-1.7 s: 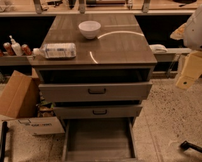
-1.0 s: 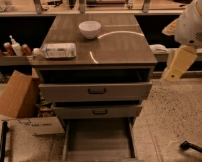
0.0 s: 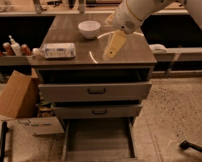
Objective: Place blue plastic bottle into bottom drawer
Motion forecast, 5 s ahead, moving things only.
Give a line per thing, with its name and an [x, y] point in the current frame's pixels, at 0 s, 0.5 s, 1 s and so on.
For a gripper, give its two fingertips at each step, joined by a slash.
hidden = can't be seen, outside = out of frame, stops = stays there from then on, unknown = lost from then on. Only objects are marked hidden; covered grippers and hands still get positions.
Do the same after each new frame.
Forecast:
clear plastic bottle with blue label: [56, 51] [56, 51] [56, 51] [56, 51] [56, 51] [56, 51] [56, 51] [56, 51] [55, 51] [54, 51] [53, 53]
robot gripper with yellow fingers: [106, 60]/[104, 55] [103, 59]/[101, 53] [95, 58]/[94, 52] [86, 57]/[86, 51] [78, 57]/[77, 51] [73, 58]/[72, 51] [69, 59]/[68, 50] [65, 59]/[64, 50] [61, 56]/[59, 50] [61, 57]/[59, 50] [60, 60]/[57, 53]

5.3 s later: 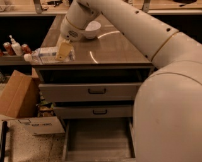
clear plastic bottle with blue label: [52, 55] [46, 69] [43, 92] [48, 96] [56, 102] [66, 110] [77, 118] [80, 120] [89, 125] [97, 130] [102, 133]
robot gripper with yellow fingers: [58, 61]/[56, 54] [54, 75]/[52, 67] [51, 98]/[49, 89] [55, 103]/[54, 91] [64, 110]/[62, 97] [74, 118]/[73, 104] [85, 127]/[84, 111] [87, 128]/[86, 113] [96, 134]/[94, 119] [103, 138]/[102, 124] [108, 140]/[107, 128]

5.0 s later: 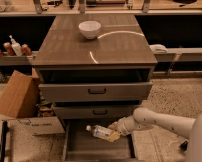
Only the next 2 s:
clear plastic bottle with blue label: [102, 133] [104, 134] [104, 133] [106, 144] [110, 151]
robot gripper with yellow fingers: [108, 140]/[107, 128] [108, 140]/[108, 130] [108, 140]/[109, 130] [107, 144]/[111, 128] [108, 148]/[113, 125]

